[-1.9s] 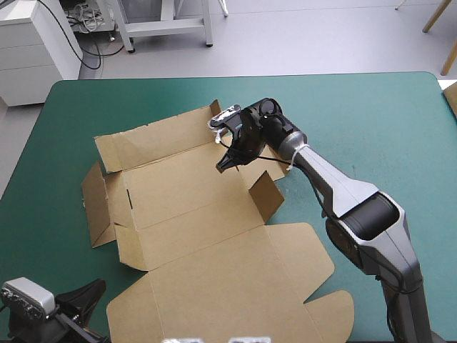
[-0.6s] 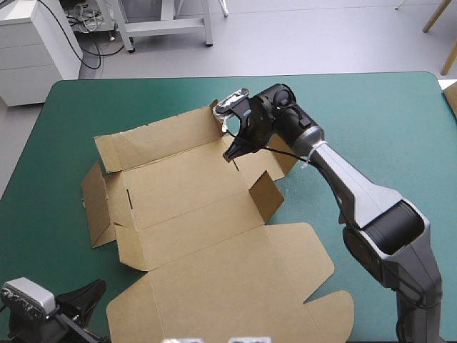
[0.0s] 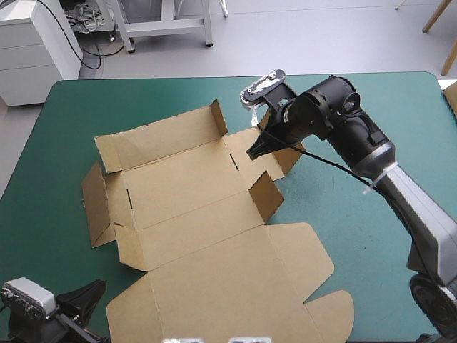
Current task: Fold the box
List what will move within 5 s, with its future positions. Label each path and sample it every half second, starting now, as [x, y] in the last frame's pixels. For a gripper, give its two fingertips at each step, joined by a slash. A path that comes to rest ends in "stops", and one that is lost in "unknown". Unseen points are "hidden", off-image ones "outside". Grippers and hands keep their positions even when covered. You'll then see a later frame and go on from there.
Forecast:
brown cardboard box: [213, 233] [213, 233] [213, 233] [213, 233] [213, 233] [213, 233] [213, 233] [216, 232] [239, 226] [265, 221] [237, 229]
right gripper: [270, 128]/[283, 139] [272, 158]/[287, 160] [272, 173]/[286, 173] [267, 181]/[281, 184] [264, 196]/[280, 195] [262, 203]/[276, 198] [259, 205]/[273, 199] [264, 202]/[269, 199] [280, 189]/[284, 186] [290, 169]/[293, 166] [251, 173]/[252, 169]

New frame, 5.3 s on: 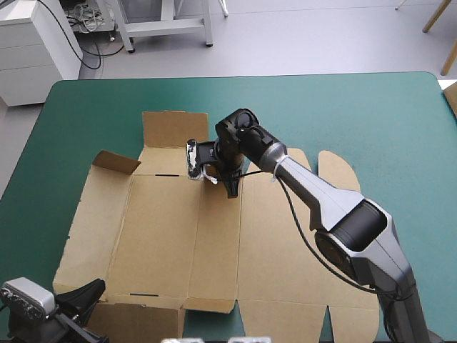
brown cardboard box: [218, 234] [224, 232] [229, 231] [235, 229] stops
left gripper: [100, 280]/[104, 284] [100, 280]/[104, 284] [100, 280]/[104, 284] [100, 280]/[104, 284] [100, 280]/[104, 284] [100, 280]/[104, 284] [100, 280]/[104, 284] [97, 279]/[107, 285] [92, 277]/[114, 287] [95, 274]/[120, 285] [111, 235]/[127, 245]
right gripper: [226, 176]/[226, 171] [228, 172]/[229, 165] [231, 168]/[232, 159] [234, 164]/[235, 152] [271, 168]/[277, 154] [309, 172]/[318, 155] [342, 217]/[355, 202] [361, 260]/[372, 251] [363, 268]/[368, 265] stops

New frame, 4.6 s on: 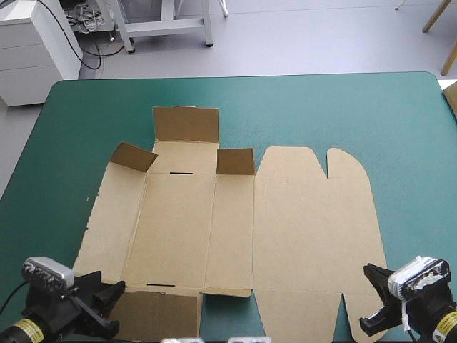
brown cardboard box: [235, 229] [235, 229] [235, 229] [235, 229] [235, 229] [229, 228] [204, 221] [192, 207] [223, 218] [246, 230] [243, 239]
left gripper: [99, 273]/[123, 283] [114, 223]/[128, 232] [114, 194]/[121, 199] [105, 220]/[112, 221] [102, 240]/[109, 239] [109, 241]/[115, 241] [91, 215]/[95, 215] [100, 161]/[104, 164] [165, 134]/[167, 136] [198, 147]/[199, 150] [198, 164]/[199, 167]

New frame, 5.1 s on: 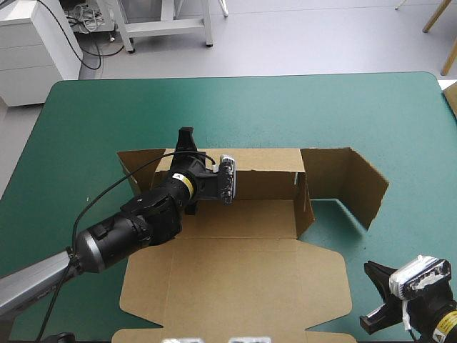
brown cardboard box: [243, 241] [239, 240] [240, 240] [241, 240] [241, 240] [241, 240] [241, 240] [241, 240] [237, 242] [233, 243] [230, 244]
right gripper: [364, 266]/[368, 262] [364, 265]/[369, 261] [358, 269]/[375, 258] [351, 246]/[377, 233] [335, 176]/[359, 173] [327, 129]/[340, 125] [319, 132]/[329, 134] [311, 139]/[320, 140] [308, 157]/[316, 156] [305, 175]/[312, 172] [300, 191]/[306, 185]

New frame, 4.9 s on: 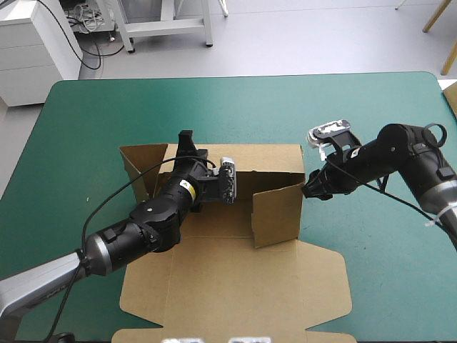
brown cardboard box: [230, 244] [230, 244] [230, 244] [229, 244] [232, 245] [242, 244] [253, 239] [258, 239] [264, 235] [267, 230] [267, 226]
left gripper: [201, 166]/[201, 169] [201, 166]/[201, 169] [200, 166]/[201, 170] [200, 166]/[201, 170] [210, 164]/[211, 179] [230, 173]/[231, 203] [239, 174]/[239, 207] [167, 114]/[184, 143] [108, 103]/[116, 118] [96, 161]/[96, 166] [89, 229]/[93, 231]
right gripper: [303, 189]/[309, 184] [291, 195]/[297, 190] [288, 197]/[295, 193] [290, 196]/[298, 194] [290, 193]/[297, 192] [292, 185]/[300, 184] [306, 176]/[313, 176] [314, 175]/[321, 174] [317, 165]/[324, 164] [315, 150]/[322, 150] [310, 141]/[316, 140]

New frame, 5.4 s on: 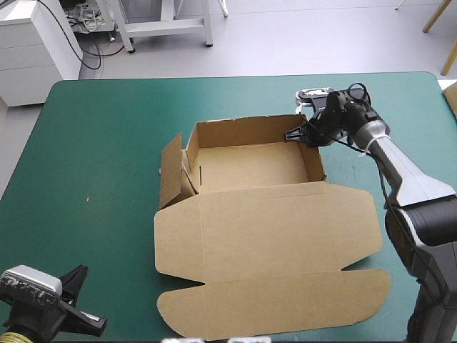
brown cardboard box: [267, 229] [268, 229] [268, 230] [268, 230] [272, 228] [281, 214] [288, 194] [294, 191] stops
left gripper: [82, 266]/[86, 268] [82, 266]/[87, 268] [83, 267]/[87, 269] [84, 267]/[88, 269] [85, 267]/[90, 269] [82, 266]/[92, 269] [78, 259]/[98, 263] [76, 244]/[107, 250] [97, 214]/[122, 222] [123, 179]/[140, 190] [158, 162]/[160, 166]
right gripper: [308, 145]/[314, 144] [308, 140]/[316, 140] [308, 134]/[319, 135] [308, 145]/[319, 145] [312, 166]/[320, 163] [328, 149]/[334, 148] [348, 132]/[354, 131] [358, 130]/[365, 129] stops

